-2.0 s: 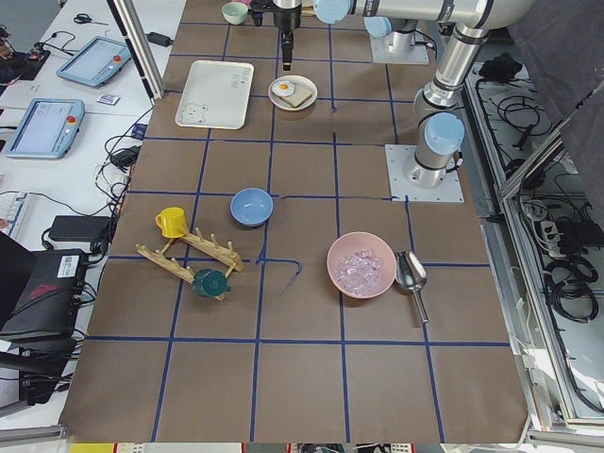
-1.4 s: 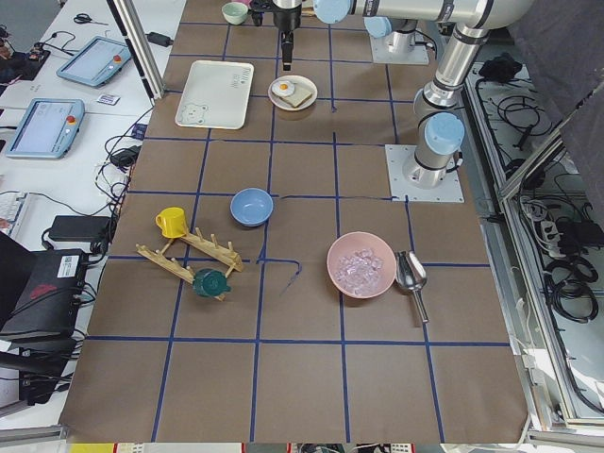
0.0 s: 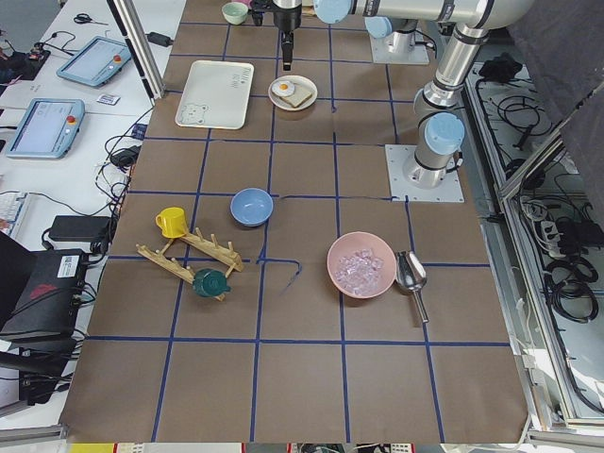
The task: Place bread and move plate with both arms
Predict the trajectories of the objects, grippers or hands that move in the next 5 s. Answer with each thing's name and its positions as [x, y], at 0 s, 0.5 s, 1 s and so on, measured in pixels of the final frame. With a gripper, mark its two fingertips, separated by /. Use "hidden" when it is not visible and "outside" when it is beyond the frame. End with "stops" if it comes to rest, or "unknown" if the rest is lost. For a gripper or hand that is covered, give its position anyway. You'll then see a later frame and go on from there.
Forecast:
plain bread slice: hidden hidden hidden [280, 52] [285, 73] [285, 83] [284, 88] stops
robot's left gripper: [287, 71]/[286, 52] [287, 71]/[286, 52] [287, 71]/[286, 52] [287, 71]/[286, 52] [287, 72]/[286, 53] [286, 73]/[285, 54] [285, 74]/[284, 54] [285, 74]/[284, 54] [283, 75]/[281, 56] [286, 79]/[284, 60] [302, 98]/[295, 81]
robot's right gripper: outside outside outside [282, 38]/[283, 37] [291, 69]/[291, 68] [295, 76]/[295, 76] [295, 77]/[295, 77] [285, 63]/[287, 60] [279, 24]/[279, 17] outside outside

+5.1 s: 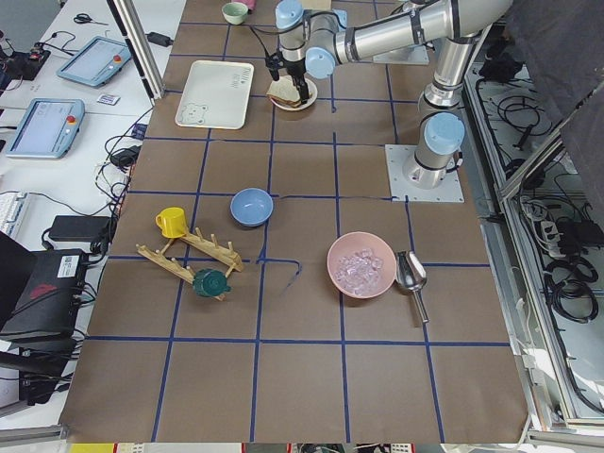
plain bread slice: [284, 90] [284, 90] [284, 90] [281, 89] [265, 85] [248, 80] [233, 79] [221, 84] [208, 89] stops
round cream plate: [293, 93] [293, 93] [293, 93] [290, 92] [273, 87] [256, 82] [241, 81] [229, 87] [216, 92] stops
bread slice with fried egg: [293, 93] [293, 93] [293, 93] [291, 93] [274, 88] [257, 83] [242, 82] [230, 88] [217, 93] stops
robot's left gripper: [304, 103]/[296, 86] [305, 115]/[296, 100] [302, 116]/[295, 104] [298, 113]/[297, 110] [294, 109]/[294, 108] [272, 98]/[272, 97] [249, 96]/[248, 95] [225, 102]/[225, 101] [224, 109]/[223, 106] [228, 97]/[221, 82] [260, 78]/[255, 57]

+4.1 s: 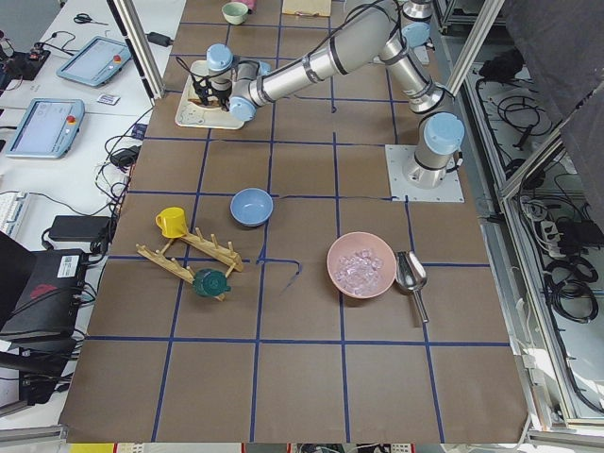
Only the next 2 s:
robot's left gripper: [224, 108]/[221, 104] [234, 92]/[226, 75] [268, 76]/[265, 56] [290, 75]/[292, 56] [292, 72]/[294, 53]

